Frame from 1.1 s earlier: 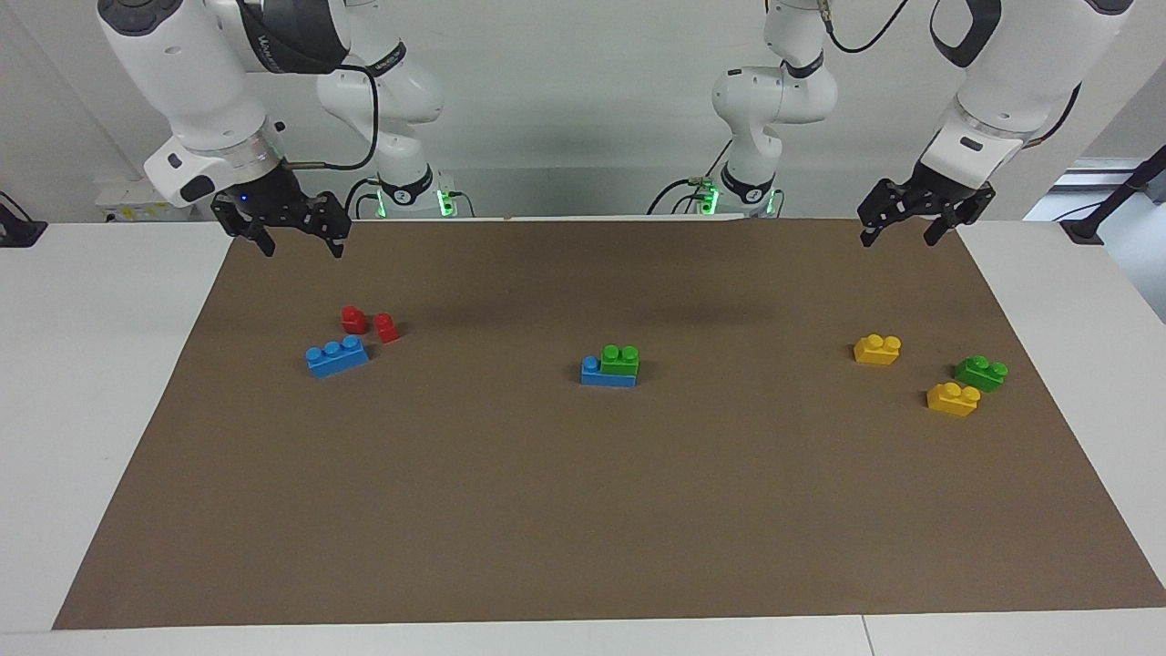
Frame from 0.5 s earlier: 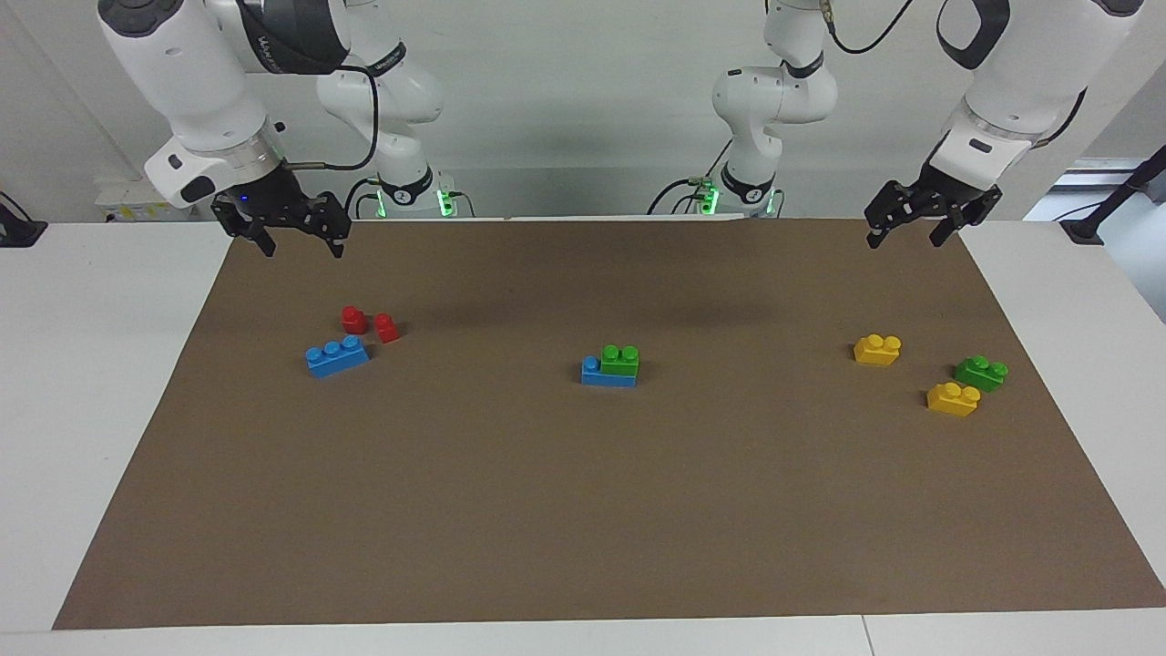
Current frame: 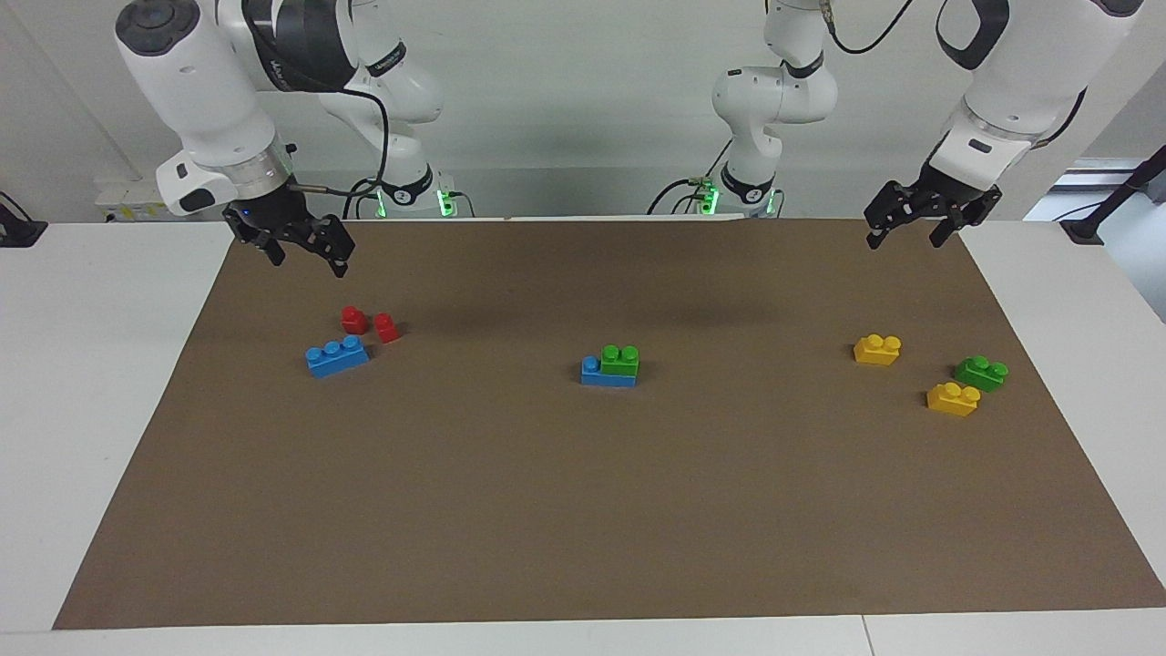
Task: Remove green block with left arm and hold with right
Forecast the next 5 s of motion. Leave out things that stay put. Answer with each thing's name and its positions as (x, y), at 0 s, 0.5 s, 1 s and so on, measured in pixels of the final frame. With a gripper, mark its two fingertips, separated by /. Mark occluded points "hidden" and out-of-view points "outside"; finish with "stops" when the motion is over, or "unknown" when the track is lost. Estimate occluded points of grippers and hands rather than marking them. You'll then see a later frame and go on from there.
green block: (619, 361) (619, 361) (619, 361) (619, 361) (619, 361) (619, 361) (619, 361) (619, 357) (620, 357) (622, 357) (641, 352)
robot's left gripper: (877, 243)/(936, 241) (846, 267)/(895, 251) (783, 299)/(807, 265) (718, 334)/(714, 294) (669, 364)/(657, 324) (650, 371)/(636, 331) (635, 377)/(624, 337) (634, 377)/(623, 338) (633, 374)/(626, 350) (630, 370)/(626, 354) (668, 354)/(663, 339)
robot's right gripper: (291, 263)/(346, 278) (418, 282)/(432, 323) (498, 309)/(498, 354) (539, 325)/(538, 364) (558, 335)/(558, 376) (578, 343)/(578, 382) (584, 354)/(584, 386) (586, 365)/(586, 379) stops

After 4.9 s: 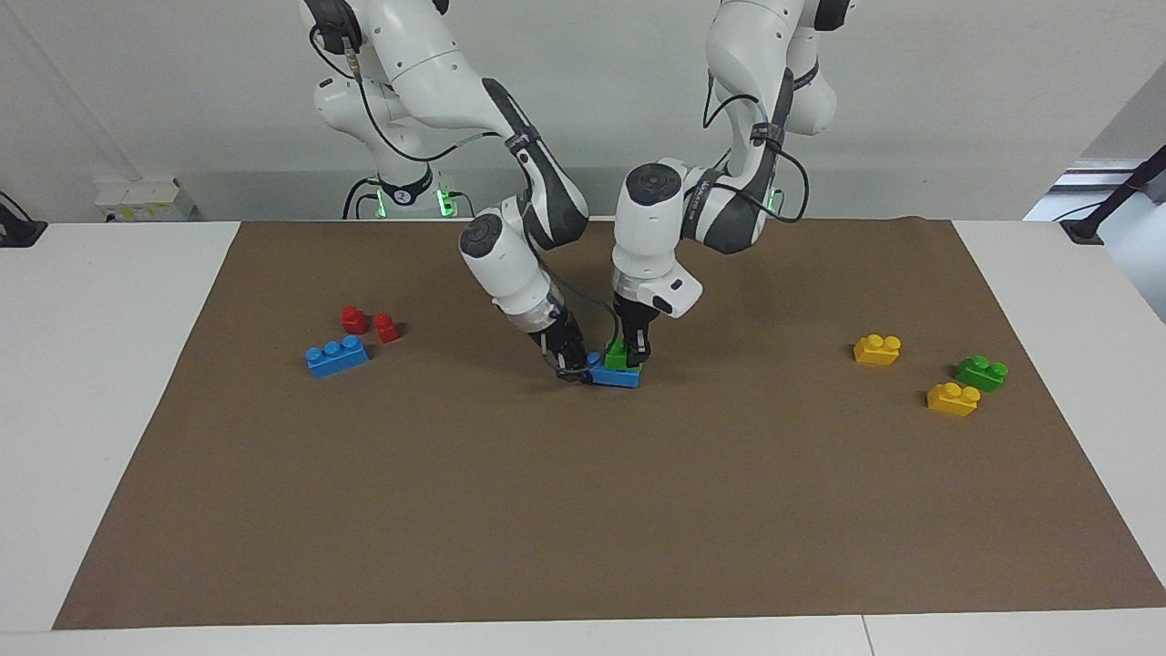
green block: (623, 357) (730, 343) (821, 353) (869, 373) (873, 402) (871, 410) stops
long blue block: (614, 370) (557, 370) (432, 373) (389, 378) (388, 387) stops
robot's left gripper: (655, 357)/(651, 342) (752, 356)/(748, 340) (845, 366)/(844, 351) (885, 388)/(887, 373) (882, 413)/(885, 399) (879, 423)/(882, 408) (878, 433)/(887, 402) (880, 415)/(900, 381) (891, 356)/(931, 334) (891, 286)/(942, 275) (879, 244)/(935, 237)
robot's right gripper: (589, 366)/(590, 380) (556, 371)/(558, 386) (397, 376)/(399, 391) (365, 379)/(365, 394) (367, 389)/(367, 404) (368, 385)/(369, 411) (349, 365)/(358, 404) (313, 305)/(348, 329) (298, 247)/(354, 255) (272, 250)/(335, 252) (269, 252)/(333, 252)

